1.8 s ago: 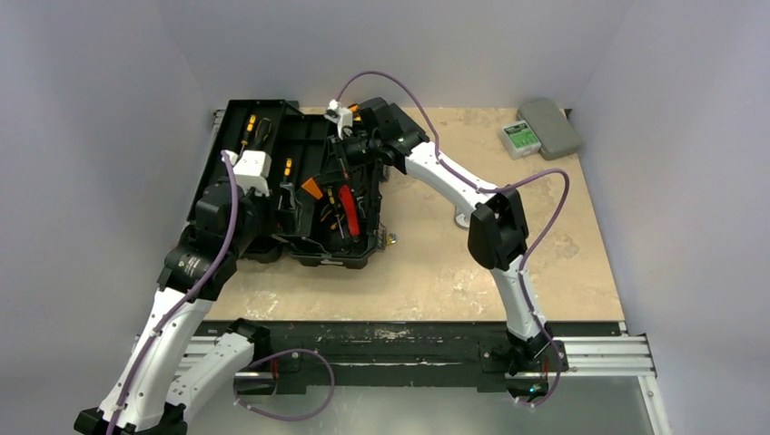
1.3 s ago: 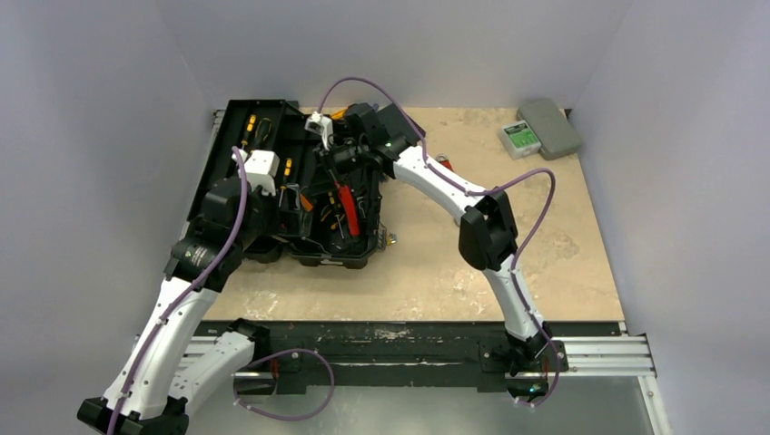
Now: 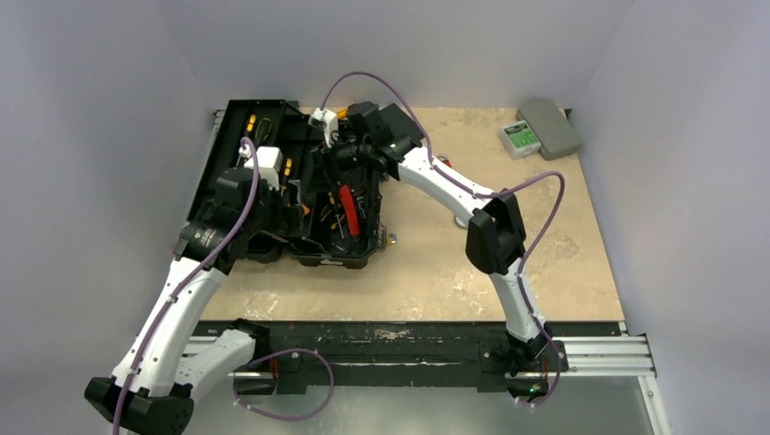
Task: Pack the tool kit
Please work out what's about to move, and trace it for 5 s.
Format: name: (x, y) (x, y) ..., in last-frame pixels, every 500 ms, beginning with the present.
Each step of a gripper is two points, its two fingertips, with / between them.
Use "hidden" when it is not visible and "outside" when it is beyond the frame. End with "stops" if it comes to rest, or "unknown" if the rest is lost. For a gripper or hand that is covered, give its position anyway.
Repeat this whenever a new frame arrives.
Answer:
black plastic toolbox: (292, 184) (292, 184) (292, 184) (292, 184) (292, 184) (292, 184) (292, 184) (292, 184) (295, 184) (299, 184) (330, 187)
hex key set in orange holder: (301, 210) (301, 211) (301, 211) (301, 211) (301, 211) (301, 211) (301, 211) (301, 211) (303, 212) (308, 213) (343, 215)
robot's left gripper: (267, 207)/(302, 210) (272, 205)/(302, 207) (272, 205)/(298, 209) (287, 213)/(298, 215) (295, 209)/(301, 209) (273, 197)/(301, 197) (224, 209)/(267, 199) (229, 209)/(273, 203) (231, 211)/(275, 206) (235, 211)/(277, 206) (231, 187)/(273, 178)
robot's right gripper: (308, 189)/(316, 180) (338, 184)/(346, 177) (367, 185)/(374, 179) (378, 193)/(385, 186) (379, 194)/(386, 187) (384, 193)/(409, 186) (377, 199)/(410, 198) (368, 184)/(400, 186) (368, 195)/(390, 197) (376, 194)/(384, 195) (409, 196)/(416, 197)

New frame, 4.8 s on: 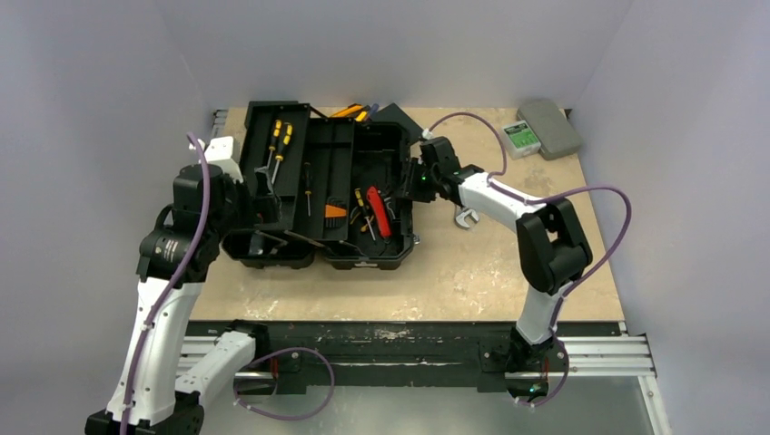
black plastic toolbox: (322, 186) (332, 187) (332, 187) (332, 187) (332, 187) (332, 187) (331, 186) (333, 185) (335, 185) (338, 184) (343, 183)
hex key set in orange holder: (336, 214) (345, 215) (345, 215) (345, 215) (346, 214) (348, 213) (352, 213) (357, 213) (366, 214) (373, 215) (376, 218)
robot's left gripper: (236, 204)/(279, 199) (211, 164)/(242, 143) (214, 175)/(225, 146) (233, 198)/(241, 174) (248, 200)/(257, 186) (250, 192)/(255, 189) (244, 185)/(250, 182) (244, 179)/(252, 176) (253, 162)/(262, 163) (275, 147)/(284, 150) (304, 139)/(310, 143)

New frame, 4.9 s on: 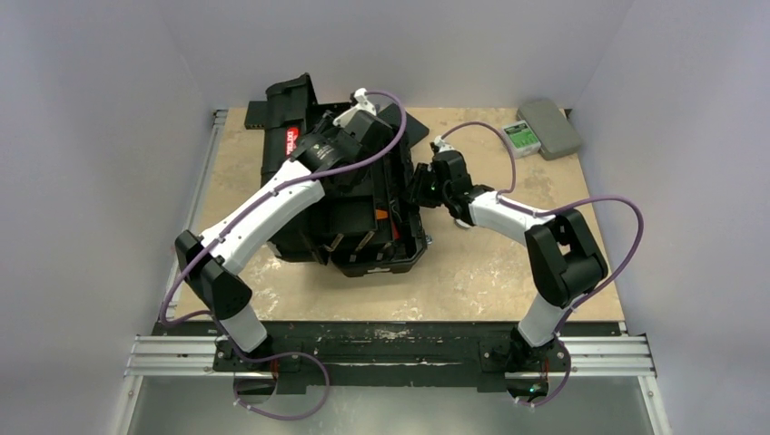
black plastic toolbox: (343, 183) (342, 183) (344, 183) (351, 184) (361, 191) (362, 192) (362, 192) (344, 195) stops
robot's left gripper: (299, 140)/(306, 144) (323, 141)/(328, 145) (337, 146)/(342, 149) (372, 160)/(393, 169) (399, 183)/(422, 191) (352, 165)/(389, 173) (294, 199)/(333, 198) (294, 197)/(332, 200) (316, 181)/(353, 192) (329, 171)/(368, 184) (345, 171)/(382, 185)
robot's right gripper: (402, 196)/(408, 198) (390, 203)/(400, 205) (404, 180)/(430, 188) (434, 175)/(463, 187) (442, 181)/(471, 194) (434, 189)/(462, 198) (411, 216)/(431, 220) (369, 239)/(390, 240) (398, 201)/(420, 205) (425, 192)/(442, 204) (422, 186)/(440, 199)

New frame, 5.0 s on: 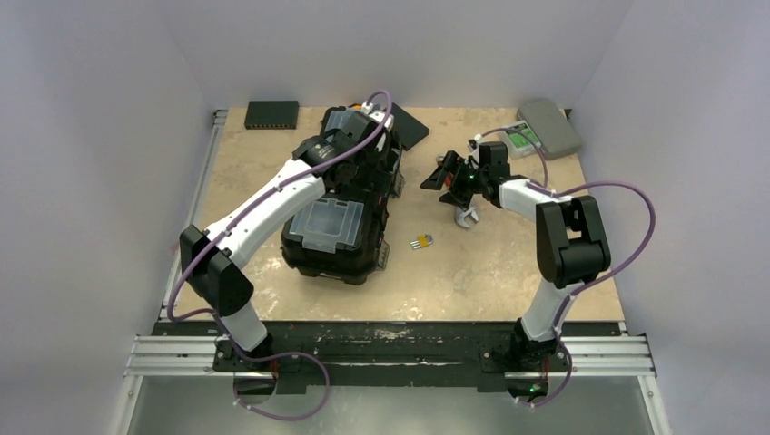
black plastic toolbox: (343, 195) (342, 195) (340, 195) (337, 196) (337, 196) (333, 199) (330, 203) stops
robot's left gripper: (346, 172)/(382, 186) (340, 170)/(376, 184) (328, 180)/(365, 190) (326, 182)/(363, 191) (326, 183)/(363, 192) (323, 186)/(359, 196) (323, 183)/(359, 198) (383, 183)/(408, 200) (399, 193)/(418, 209) (395, 192)/(412, 204) (397, 193)/(402, 198)
robot's right gripper: (422, 186)/(440, 198) (419, 173)/(435, 184) (414, 167)/(426, 174) (408, 172)/(409, 173) (390, 178)/(391, 178) (400, 179)/(401, 179) (401, 181)/(402, 181) stops

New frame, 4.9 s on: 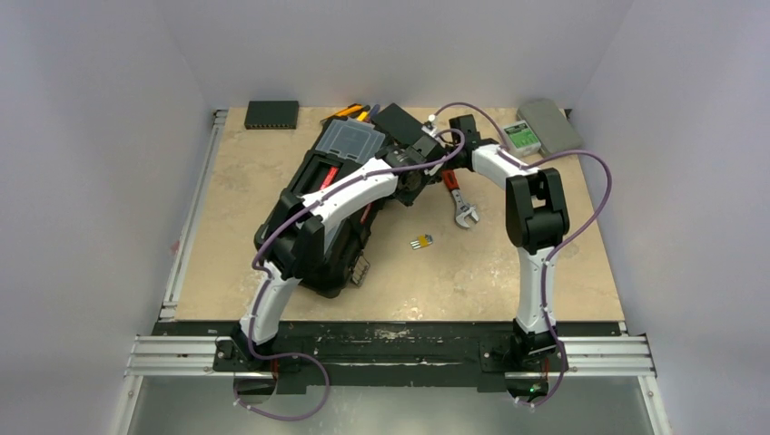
robot's left gripper: (397, 194)/(404, 200) (398, 193)/(400, 195) (400, 192)/(403, 193) (397, 183)/(404, 186) (373, 157)/(400, 169) (327, 142)/(361, 151) (297, 140)/(336, 144) (285, 156)/(323, 155) (294, 162)/(329, 156) (299, 163)/(332, 158) (300, 163)/(333, 158)
robot's right gripper: (401, 185)/(402, 185) (407, 187)/(408, 188) (415, 192)/(425, 200) (404, 180)/(410, 192) (388, 181)/(394, 193) (389, 167)/(398, 183) (382, 166)/(396, 184) (376, 166)/(390, 184) (377, 167)/(389, 184) (381, 168)/(392, 184) (384, 170)/(396, 186)

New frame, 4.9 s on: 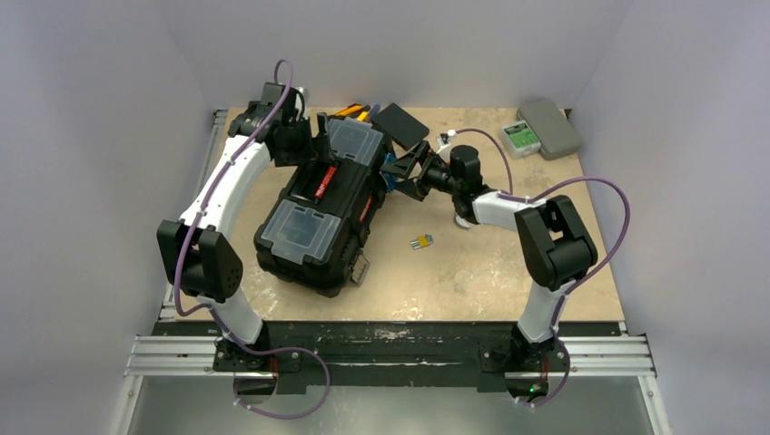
robot's left gripper: (300, 163)/(333, 158) (301, 163)/(333, 158) (301, 163)/(333, 158) (301, 162)/(332, 158) (302, 158)/(337, 158) (333, 154)/(368, 166) (365, 162)/(397, 180) (378, 164)/(406, 184) (383, 170)/(410, 190) (394, 170)/(418, 188) (394, 183)/(409, 193)
robot's right gripper: (383, 169)/(394, 185) (386, 179)/(401, 195) (380, 176)/(396, 192) (394, 164)/(410, 181) (405, 165)/(420, 180) (409, 175)/(409, 176) (387, 192)/(388, 193) (397, 207)/(397, 207) (395, 205)/(395, 205) (393, 199)/(394, 199) (393, 198)/(393, 198)

